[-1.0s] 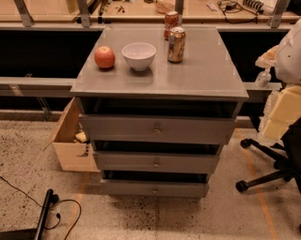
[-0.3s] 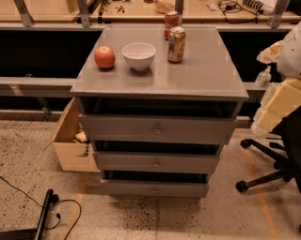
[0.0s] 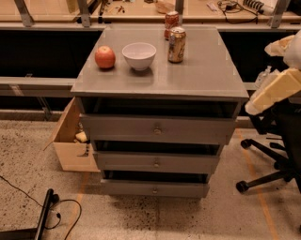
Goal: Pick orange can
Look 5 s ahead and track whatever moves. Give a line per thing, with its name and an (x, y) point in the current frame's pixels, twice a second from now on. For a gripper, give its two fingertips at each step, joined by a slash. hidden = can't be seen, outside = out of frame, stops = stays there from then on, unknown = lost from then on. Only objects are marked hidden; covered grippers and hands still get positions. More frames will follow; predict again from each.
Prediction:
robot gripper: (248, 111)/(251, 99) (230, 84)/(236, 76) (207, 64)/(214, 59) (207, 58)/(214, 53) (201, 60)/(208, 54) (186, 60)/(192, 55) (173, 57)/(180, 52) (164, 55)/(172, 47) (160, 54)/(168, 43) (161, 51)/(167, 42) (162, 47)/(166, 41)

